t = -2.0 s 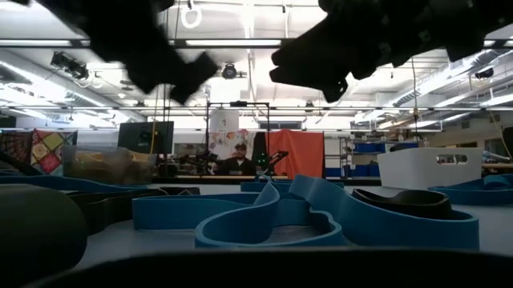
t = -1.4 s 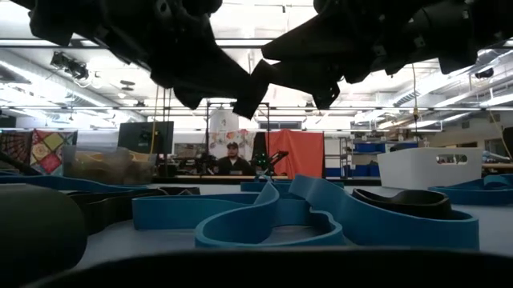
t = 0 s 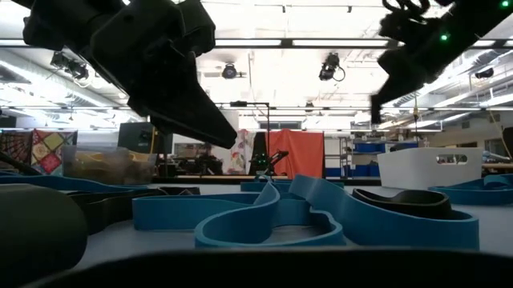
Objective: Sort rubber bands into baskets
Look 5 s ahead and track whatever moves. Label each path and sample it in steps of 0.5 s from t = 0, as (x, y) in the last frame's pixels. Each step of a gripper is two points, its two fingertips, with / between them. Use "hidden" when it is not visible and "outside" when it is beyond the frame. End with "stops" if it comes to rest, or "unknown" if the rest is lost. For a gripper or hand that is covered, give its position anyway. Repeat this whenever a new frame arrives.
small black rubber band: (382, 106) (413, 120) (438, 130) hidden hidden hidden hidden hidden hidden hidden hidden
long black rubber band: (117, 208) (117, 208) (117, 208) (118, 207) (123, 202) (129, 204) (127, 207) (131, 204) (149, 200) (167, 196) (179, 194)
small black rubber band: (178, 193) (178, 193) (178, 193) (178, 193) hidden (186, 193) (197, 193) (199, 193) (203, 193) (207, 193) (210, 194)
robot's left gripper: (232, 144)/(234, 138) (221, 157)/(223, 152) (220, 159)/(223, 155) (156, 204)/(151, 200) (158, 203)/(156, 202) (202, 159)/(202, 159) (174, 170)/(172, 170) (163, 198)/(160, 201) (199, 178)/(199, 178) (253, 119)/(253, 119) (262, 102)/(262, 102)
robot's right gripper: (374, 105)/(375, 105) (424, 118)/(426, 117) (424, 125)/(436, 117) (396, 129)/(411, 125) (377, 121)/(388, 121) (344, 129)/(351, 131) (290, 141)/(293, 149) (288, 139)/(290, 148) (288, 139)/(290, 148) (279, 112)/(279, 123) (270, 136)/(271, 147)

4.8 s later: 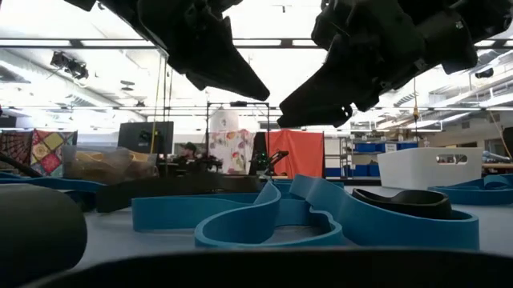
long black rubber band: (178, 194) (180, 194) (180, 193) (251, 153) (323, 120) (392, 111) (430, 129) (445, 152) (442, 166) stops
small black rubber band: (210, 194) (210, 194) (210, 194) (243, 191) (267, 190) stops
large blue rubber band: (305, 213) (305, 213) (290, 215) stops
wavy black rubber band: (402, 204) (402, 204) (390, 202) stops
robot's left gripper: (268, 96)/(268, 96) (245, 121)/(245, 121) (233, 127)/(233, 127) (219, 139)/(219, 139) (219, 139)/(220, 139) (221, 139)/(221, 139) (231, 182)/(231, 182) (237, 182)/(241, 184) (241, 180)/(246, 182) stops
robot's right gripper: (283, 109)/(281, 123) (250, 179)/(251, 177) (246, 193)/(246, 192) (269, 151)/(269, 151) (342, 85)/(343, 85) (413, 86)/(414, 86) (442, 108)/(446, 105) (432, 122)/(448, 112) (412, 127)/(430, 118) (443, 138)/(457, 130) (453, 157)/(467, 149)

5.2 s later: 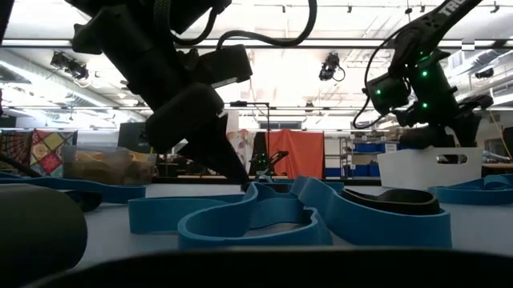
long black rubber band: (441, 167) (441, 167) (434, 166) (433, 167) (433, 167) (433, 167) (429, 160) (417, 146) (405, 131) (410, 136) hidden
small black rubber band: (267, 190) (256, 185) (255, 190) stops
robot's right gripper: (458, 163)/(473, 154) (461, 165)/(474, 157) (433, 166)/(434, 166) (404, 136)/(404, 136) (427, 141)/(431, 138) (427, 159)/(435, 150) (425, 162)/(430, 158) (429, 159)/(429, 159) (412, 130)/(412, 130) (408, 115)/(408, 115) (415, 139)/(425, 134)

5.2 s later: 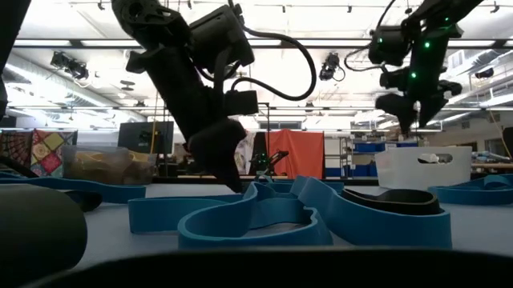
small black rubber band: (255, 190) (255, 190) (254, 189) (260, 179) (302, 148) (308, 134) (314, 121) (334, 111) (363, 103) (407, 112) hidden
robot's left gripper: (236, 188)/(240, 192) (262, 179)/(264, 180) (250, 192)/(252, 192) (254, 196)/(254, 196) (305, 132)/(305, 132) (313, 112)/(313, 112) (318, 101)/(318, 101) (320, 97)/(321, 95) (275, 102)/(278, 91) (236, 136)/(240, 130) (237, 133)/(241, 125)
robot's right gripper: (404, 134)/(421, 128) (363, 119)/(379, 119) (357, 110)/(370, 113) (350, 93)/(360, 100) (352, 122)/(351, 126) (327, 112)/(323, 123) (318, 118)/(316, 127) (319, 126)/(319, 126) (361, 111)/(361, 110) (411, 120)/(414, 118) (415, 133)/(425, 126)

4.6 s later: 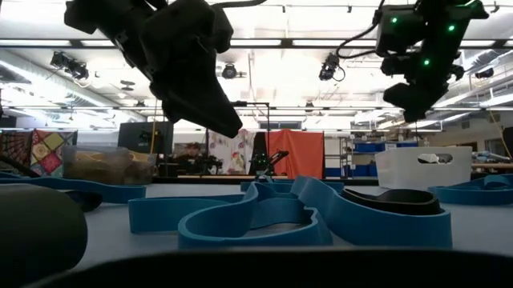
small black rubber band: (79, 201) (79, 201) (79, 201) (79, 201) (79, 201) (77, 202) (77, 202) (82, 202) (85, 202) (86, 202) (112, 152)
robot's left gripper: (236, 135)/(240, 128) (236, 131)/(241, 123) (224, 126)/(228, 117) (169, 139)/(171, 130) (97, 150)/(93, 134) (65, 197)/(75, 186) (47, 230)/(50, 229) (113, 143)/(113, 143) (96, 151)/(100, 147) (66, 206)/(82, 199) (100, 183)/(100, 182)
robot's right gripper: (412, 122)/(416, 119) (413, 134)/(425, 126) (374, 129)/(386, 129) (384, 157)/(389, 155) (384, 130)/(389, 129) (371, 119)/(375, 121) (371, 116)/(374, 117) (369, 111)/(372, 114) (371, 110)/(373, 112) (370, 109)/(372, 112) (365, 107)/(368, 110)

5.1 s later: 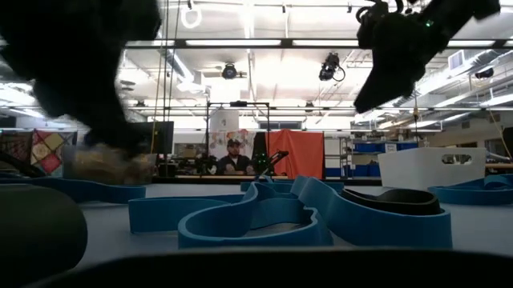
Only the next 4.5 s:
small black rubber band: (119, 140) (236, 85) (265, 84) (266, 87) (267, 89) (288, 115) (304, 134) hidden hidden hidden
robot's left gripper: (134, 155)/(135, 154) (256, 86)/(257, 86) (272, 87)/(273, 87) (271, 91)/(271, 91) (276, 95)/(277, 94) (250, 124)/(261, 122) (193, 150)/(203, 147) (189, 149)/(200, 145) (180, 155)/(187, 151) (158, 156)/(157, 150)
robot's right gripper: (357, 107)/(359, 112) (359, 62)/(345, 75) (306, 66)/(303, 93) (270, 62)/(270, 90) (270, 84)/(270, 86) (278, 124)/(279, 125) (341, 125)/(341, 125) (413, 118)/(413, 117) (422, 125)/(427, 124) (412, 129)/(433, 122)

